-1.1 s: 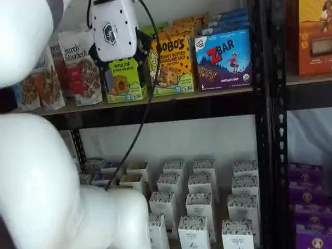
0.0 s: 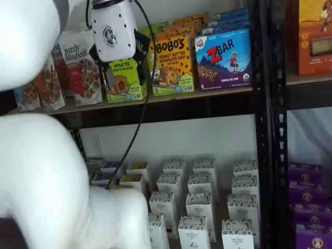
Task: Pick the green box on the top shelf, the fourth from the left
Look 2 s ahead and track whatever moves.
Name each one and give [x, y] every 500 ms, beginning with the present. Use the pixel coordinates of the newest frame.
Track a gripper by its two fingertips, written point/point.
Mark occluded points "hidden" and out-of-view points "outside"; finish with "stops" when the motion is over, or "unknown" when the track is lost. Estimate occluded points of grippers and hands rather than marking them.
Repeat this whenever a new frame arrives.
white gripper with black fingers: [109, 90]/[142, 85] [107, 84]/[138, 80] [103, 81]/[132, 74] [101, 74]/[130, 66] [100, 71]/[128, 64]

